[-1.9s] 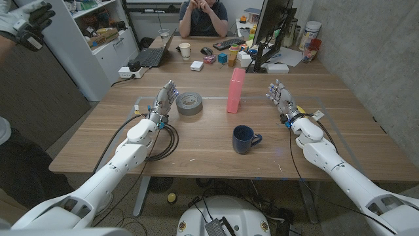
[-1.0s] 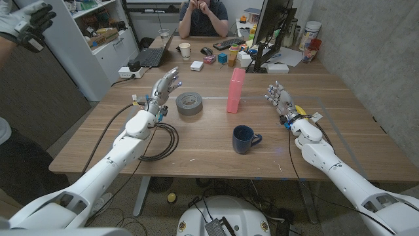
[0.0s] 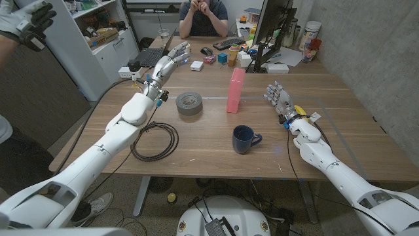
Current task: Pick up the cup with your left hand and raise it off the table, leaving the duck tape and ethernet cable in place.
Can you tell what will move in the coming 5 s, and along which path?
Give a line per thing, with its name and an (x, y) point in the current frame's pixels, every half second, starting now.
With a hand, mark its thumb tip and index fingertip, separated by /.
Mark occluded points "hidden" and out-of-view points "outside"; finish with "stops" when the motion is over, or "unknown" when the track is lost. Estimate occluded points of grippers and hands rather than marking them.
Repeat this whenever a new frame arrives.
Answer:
left robot hand: (189, 56)/(187, 43) (202, 52)/(202, 34) (217, 51)/(220, 28) (233, 56)/(242, 29) (249, 64)/(264, 35) (262, 76)/(283, 48) (269, 88)/(296, 62) (269, 98)/(298, 76) (266, 107)/(296, 89) (259, 114)/(288, 101) (249, 122)/(280, 114)

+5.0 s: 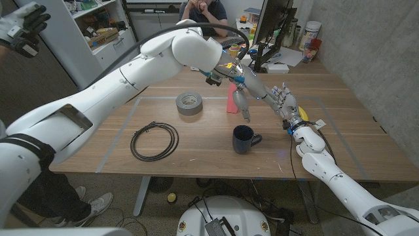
left robot hand: (249, 122)/(280, 114) (238, 128)/(266, 121) (235, 132)/(262, 124) (234, 135)/(261, 126) (234, 138)/(260, 129) (233, 142)/(259, 135) (233, 145)/(258, 138) (232, 147)/(257, 142) (230, 149)/(256, 145) (228, 150)/(254, 147) (226, 147)/(248, 151)

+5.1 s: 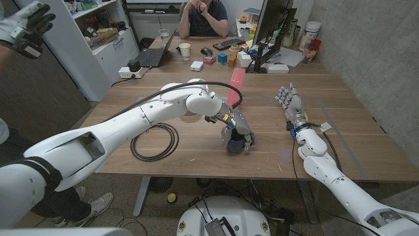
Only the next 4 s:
dark blue mug: (237, 139) (236, 136) (234, 135) (238, 128) (240, 123) (242, 116) (244, 108) (246, 100) (247, 96)
left robot hand: (226, 147)/(247, 152) (225, 144)/(244, 147) (224, 142)/(242, 145) (227, 137)/(246, 136) (229, 132)/(249, 130) (231, 126)/(251, 122) (234, 119)/(254, 115) (236, 113)/(255, 105) (238, 109)/(256, 100)

